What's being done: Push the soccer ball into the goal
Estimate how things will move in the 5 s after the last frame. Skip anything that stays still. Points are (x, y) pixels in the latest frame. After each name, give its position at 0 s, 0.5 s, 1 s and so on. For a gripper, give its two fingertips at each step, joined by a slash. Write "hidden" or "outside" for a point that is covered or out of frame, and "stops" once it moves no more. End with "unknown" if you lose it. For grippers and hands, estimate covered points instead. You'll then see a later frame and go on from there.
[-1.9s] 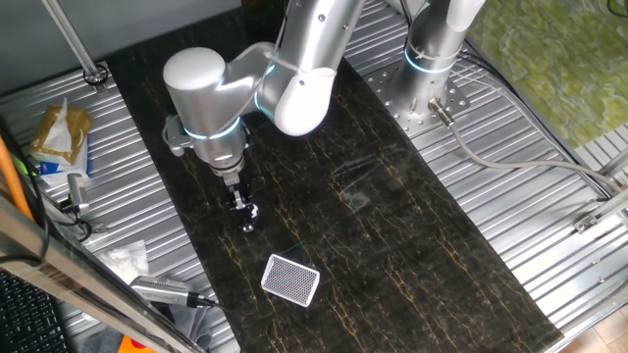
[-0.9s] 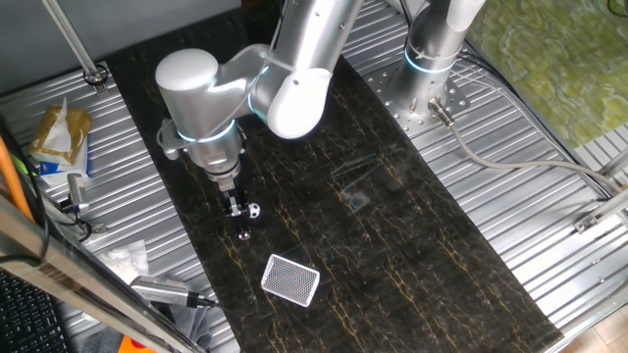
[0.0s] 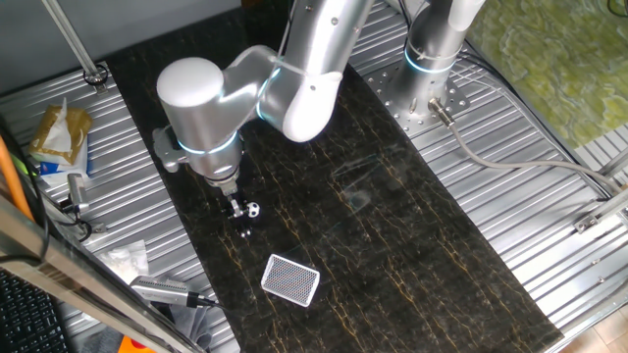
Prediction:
gripper: (243, 233)/(231, 207) (233, 218)/(213, 193) (228, 204)/(203, 183) (227, 203)/(203, 182) (225, 205)/(205, 182) stops

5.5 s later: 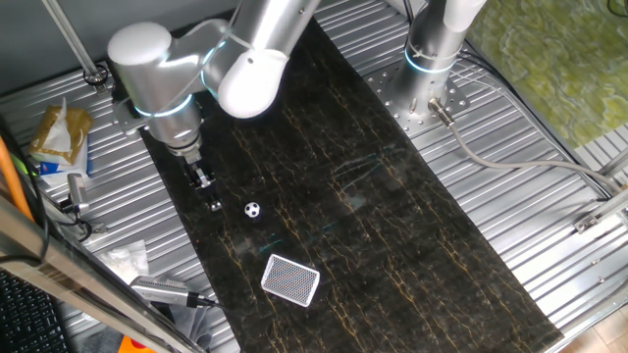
gripper: (215, 208)/(202, 185) (218, 205)/(203, 183) (217, 206)/(204, 184) (220, 206)/(206, 184) (221, 206)/(206, 182) (223, 204)/(203, 184) (221, 203)/(206, 188) (221, 202)/(206, 187) (230, 201)/(210, 181) (244, 198)/(225, 179) (255, 205)/(237, 184)

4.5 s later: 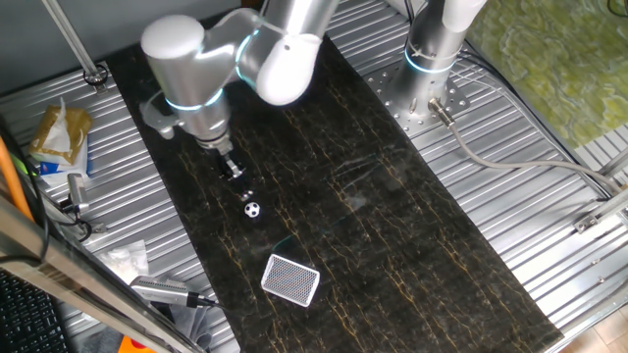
small black and white soccer ball: (252, 210) (252, 210) (252, 210) (252, 210) hidden hidden (258, 218) (258, 218) (261, 225) (267, 236) (270, 243)
gripper: (245, 198)/(226, 179) (256, 206)/(238, 185) (261, 214)/(244, 192) (262, 226)/(245, 203) (265, 237)/(249, 213) (266, 238)/(250, 214) (265, 232)/(251, 212) (267, 229)/(250, 206) (273, 240)/(257, 217) (277, 250)/(259, 222) (277, 249)/(260, 222)

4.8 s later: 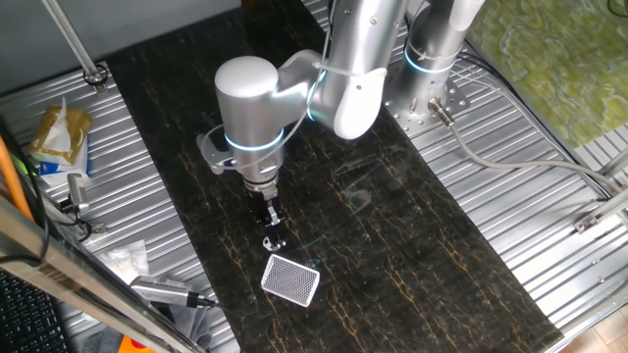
gripper: (277, 248)/(260, 221) (277, 249)/(259, 222) (277, 249)/(260, 222) (277, 249)/(260, 222) (277, 249)/(260, 222) (277, 248)/(260, 224) (279, 246)/(258, 225) (280, 244)/(258, 226) (288, 247)/(266, 228) (296, 258)/(274, 234) (298, 268)/(277, 242)

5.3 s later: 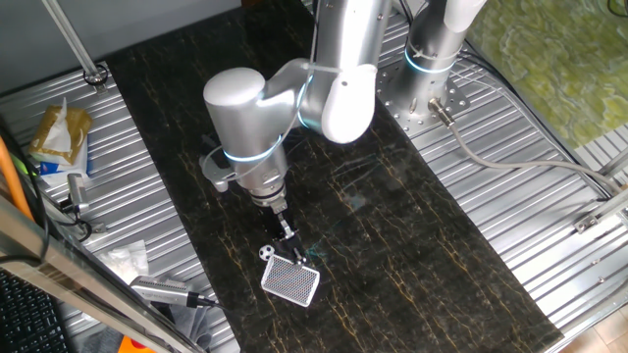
small black and white soccer ball: (267, 253) (265, 252) (265, 252) hidden hidden hidden hidden hidden (288, 208) stops
gripper: (299, 267)/(277, 240) (290, 267)/(271, 246) (279, 264)/(258, 243) (272, 270)/(247, 246) (269, 279)/(247, 253) (278, 290)/(258, 263) (289, 284)/(268, 257) (291, 265)/(267, 239) (296, 249)/(273, 227) (310, 237)/(279, 211) (313, 230)/(282, 206)

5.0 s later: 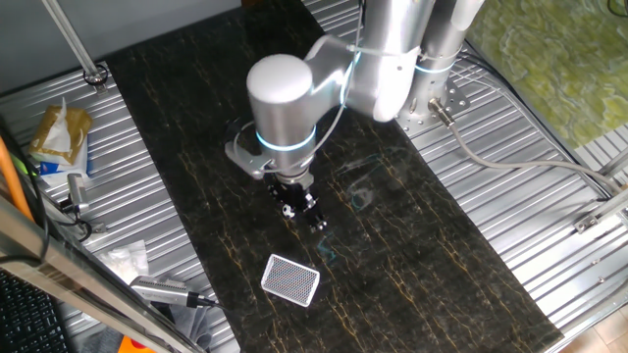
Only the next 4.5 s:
small black and white soccer ball: (289, 209) (289, 209) (290, 210) (292, 212) hidden hidden (303, 221) (304, 221) (306, 225) (308, 230)
gripper: (313, 230)/(282, 206) (315, 224)/(284, 201) (313, 225)/(285, 204) (309, 237)/(283, 214) (307, 245)/(281, 221) (314, 240)/(288, 215) (319, 239)/(296, 215) (320, 236)/(300, 216) (322, 239)/(302, 218) (317, 249)/(298, 228)

